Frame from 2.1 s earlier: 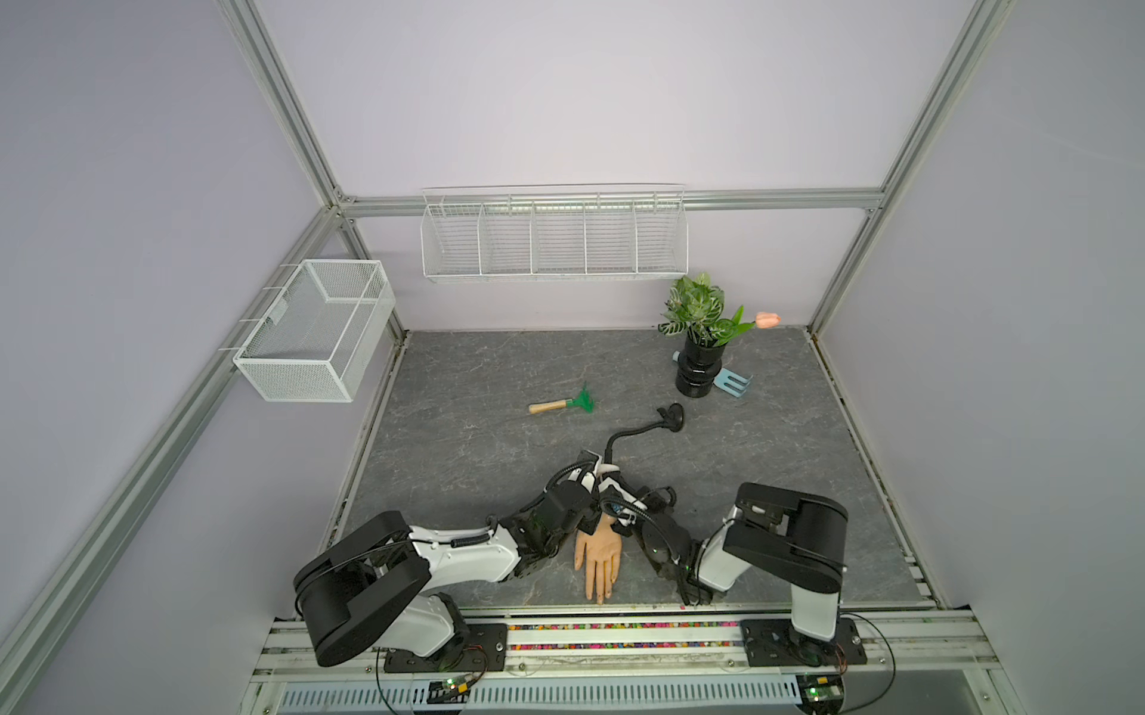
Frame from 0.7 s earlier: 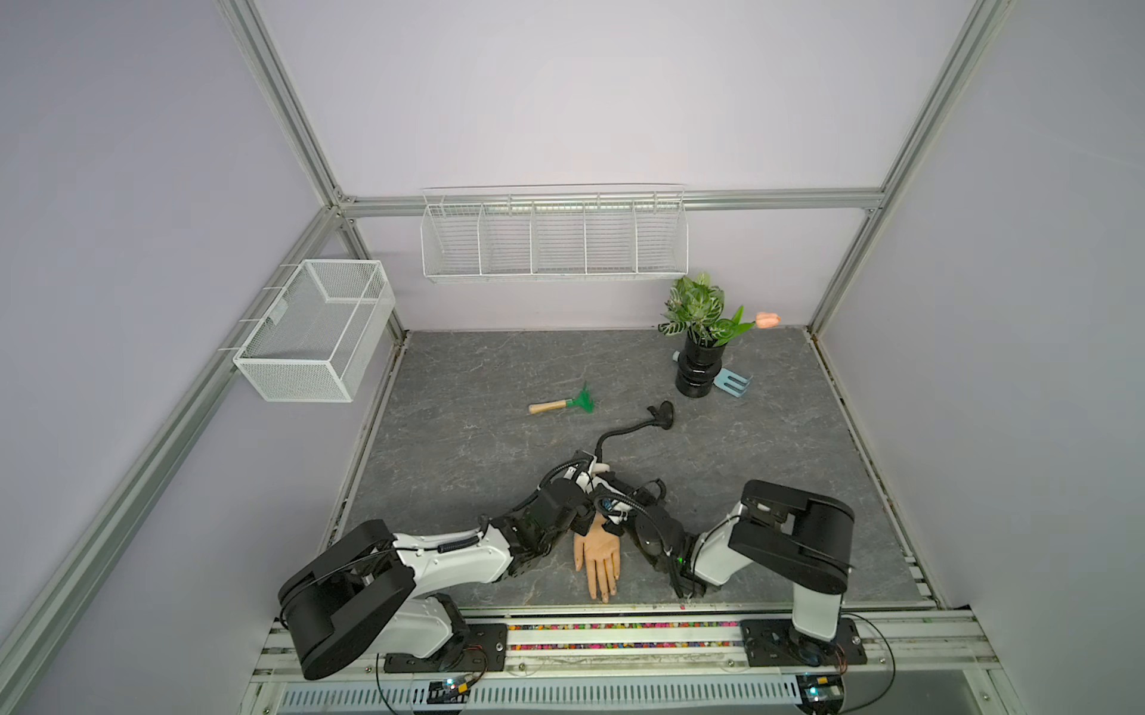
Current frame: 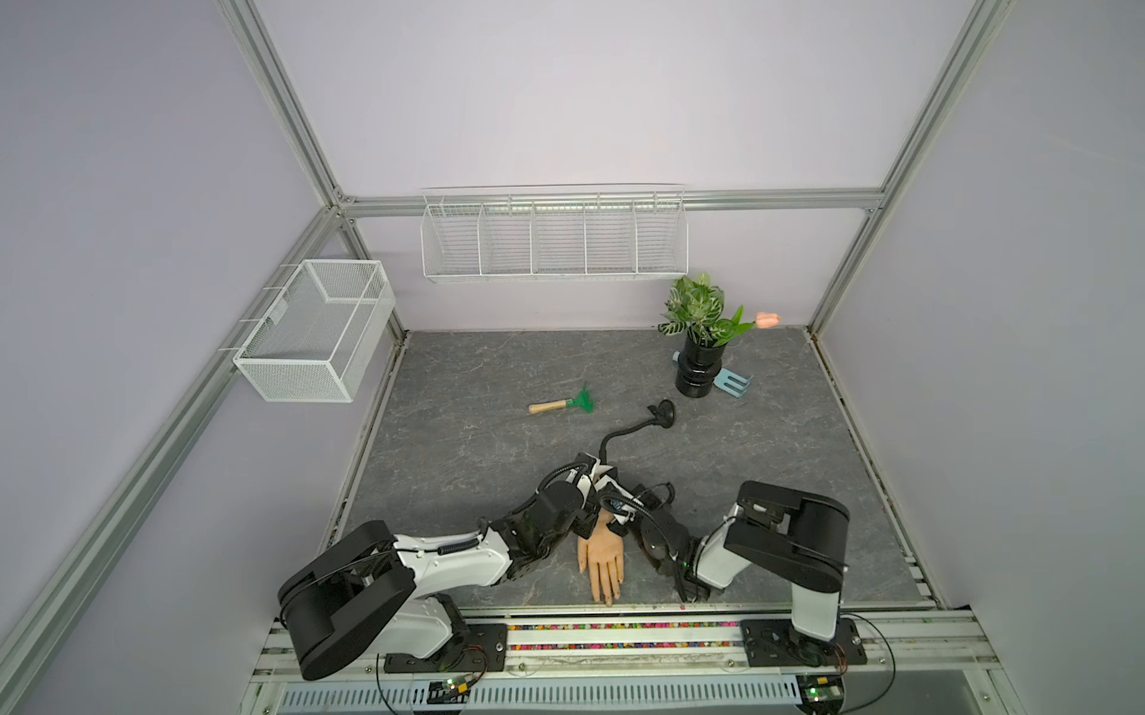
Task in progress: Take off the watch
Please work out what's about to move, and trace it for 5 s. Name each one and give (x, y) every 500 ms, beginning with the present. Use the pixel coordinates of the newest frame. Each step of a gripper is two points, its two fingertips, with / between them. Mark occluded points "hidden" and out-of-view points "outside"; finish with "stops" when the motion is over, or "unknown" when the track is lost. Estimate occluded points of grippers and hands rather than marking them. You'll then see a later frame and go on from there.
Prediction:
robot's right gripper: (609, 477)/(610, 476) (615, 475)/(617, 474) (620, 489)/(638, 474) (632, 447)/(649, 443) (605, 478)/(629, 476) (596, 491)/(620, 488) (626, 495)/(647, 494) (632, 501)/(645, 487) (598, 502)/(618, 480) (593, 488)/(610, 473) (600, 479)/(602, 477)

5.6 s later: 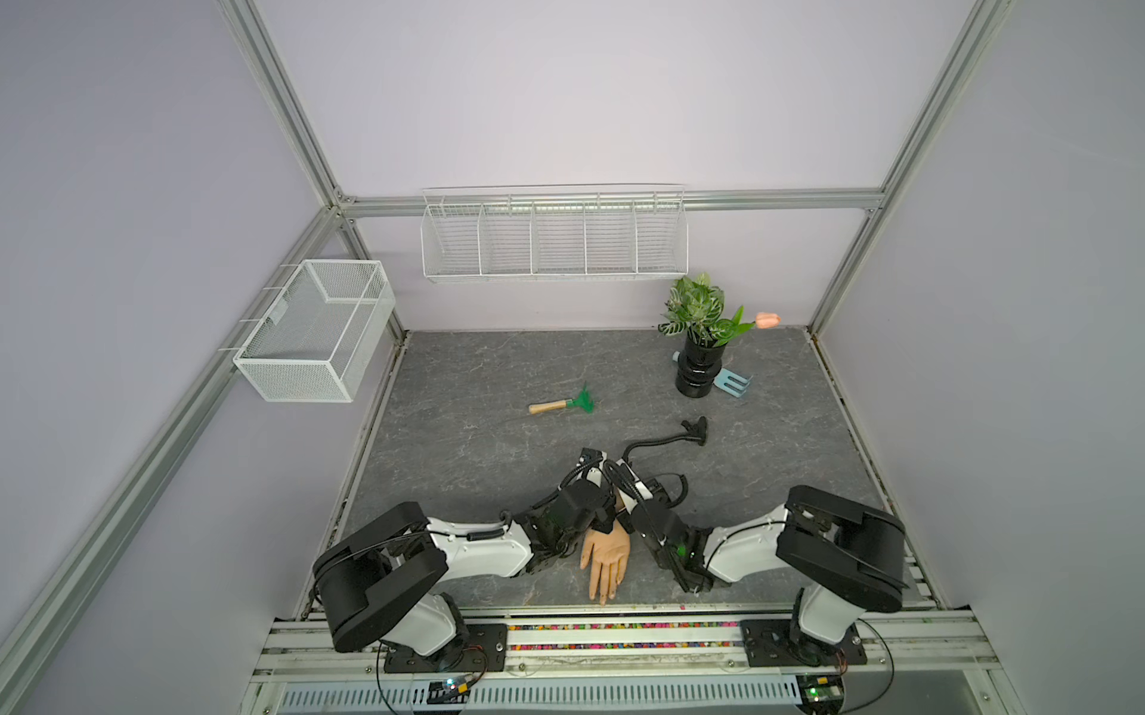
black wristwatch: (612, 500) (633, 493) (639, 486) (644, 479) (626, 499) (626, 500) (623, 500) (621, 496) (623, 493) (632, 498) (649, 495)
mannequin hand with black gooseneck stand: (619, 515) (644, 508) (646, 499) (653, 488) (637, 499) (635, 499) (632, 495) (629, 495) (626, 497) (635, 499) (654, 493)
robot's left gripper: (610, 493)/(612, 493) (622, 497)/(623, 497) (592, 499)/(593, 499) (559, 505)/(570, 506) (587, 468)/(613, 492) (610, 473)/(633, 492) (619, 480)/(621, 481) (613, 481)/(615, 482) (609, 488)/(610, 489) (617, 499)/(618, 500) (624, 508)/(626, 509)
robot's right gripper: (622, 476)/(624, 475) (636, 477)/(638, 477) (657, 476)/(659, 476) (657, 471)/(659, 470) (630, 482)/(632, 482) (628, 482)/(629, 481) (628, 480)/(630, 479) (627, 475)/(629, 474) (632, 480)/(634, 480) (635, 486)/(637, 485) (681, 475)/(683, 475)

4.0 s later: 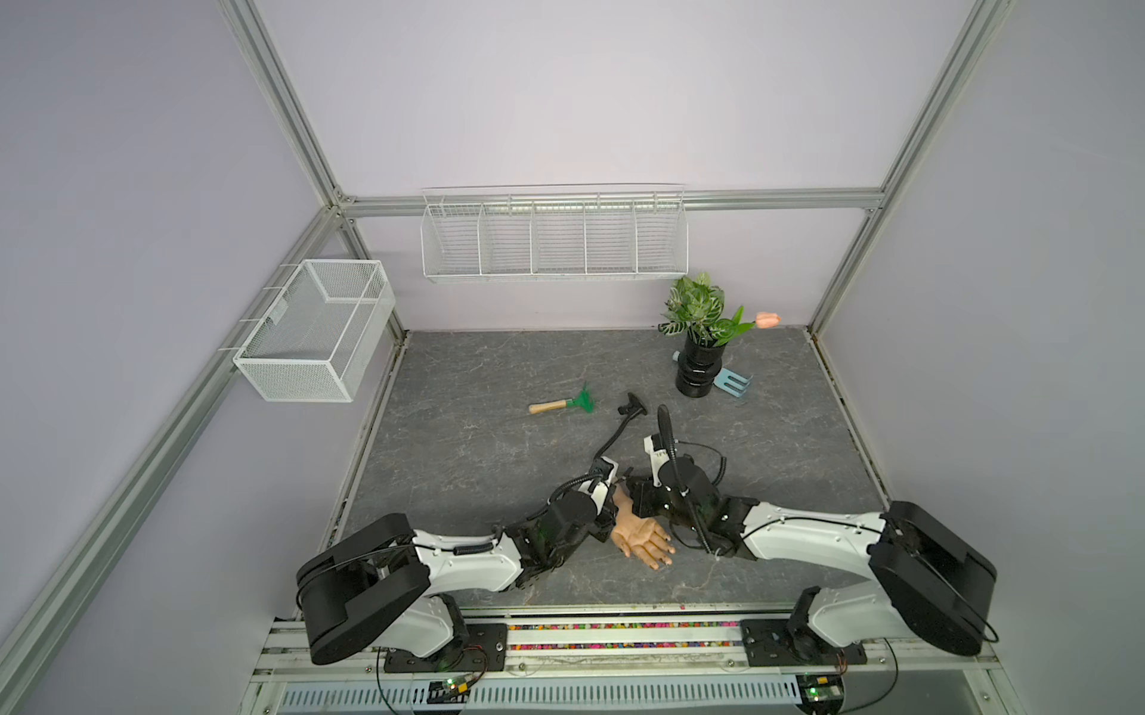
black wristwatch: (623, 493) (632, 498) (649, 495) (669, 486) (669, 486) (667, 490) (649, 488) (628, 483) (618, 467) (579, 426) (520, 423)
mannequin hand with black gooseneck stand: (626, 497) (635, 499) (654, 493) (678, 486) (678, 486) (678, 486) (668, 486) (639, 492) stops
robot's left gripper: (609, 488)/(610, 489) (617, 499)/(618, 500) (624, 508)/(626, 509) (598, 511)/(602, 513) (619, 497)/(636, 515) (663, 471)/(683, 492) (662, 472)/(669, 477) (641, 459)/(643, 460) (616, 457)/(617, 459) (553, 406)/(554, 407) (503, 398)/(505, 398)
robot's right gripper: (632, 480)/(634, 480) (635, 486)/(637, 485) (681, 475)/(683, 475) (687, 470)/(695, 471) (694, 459)/(723, 462) (730, 475)/(765, 475) (717, 489)/(754, 486) (702, 486)/(740, 480) (658, 518)/(687, 496) (658, 510)/(691, 490) (660, 506)/(694, 486)

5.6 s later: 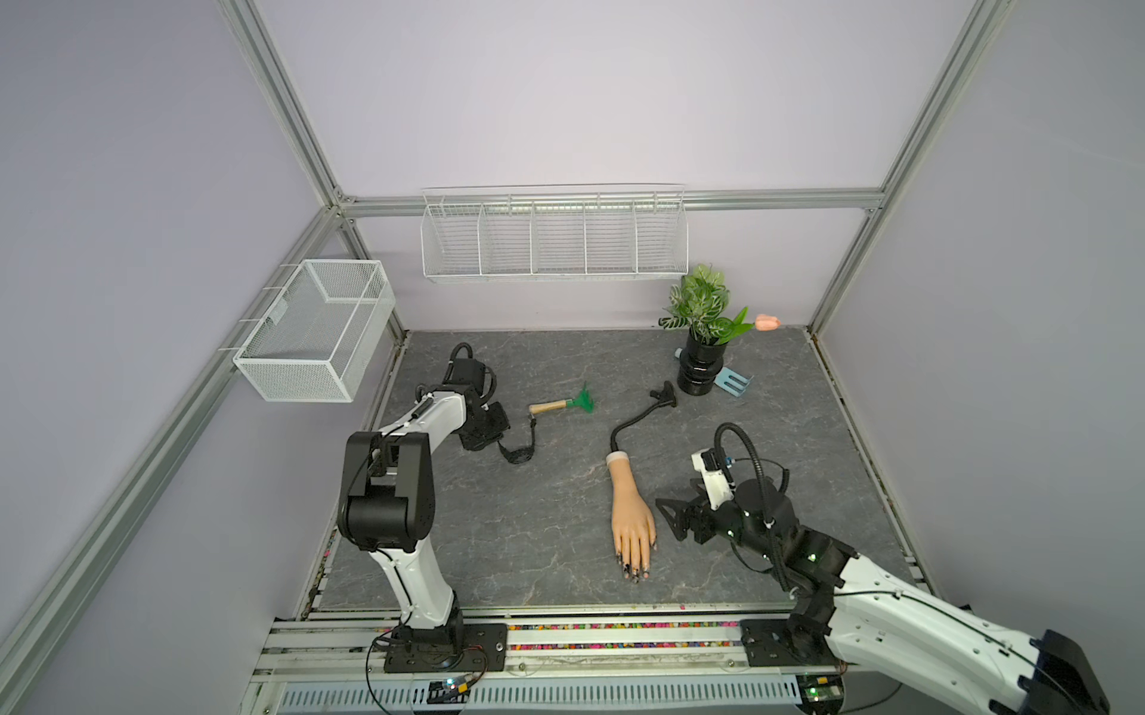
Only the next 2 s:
robot's left gripper: (498, 438)/(502, 436) (476, 419)/(519, 406) (402, 470)/(449, 448) (415, 454)/(458, 437) (424, 426)/(467, 416)
robot's right gripper: (656, 502)/(689, 483) (696, 440)/(740, 440) (771, 437)/(814, 449) (756, 429)/(796, 435) (757, 425)/(798, 430)

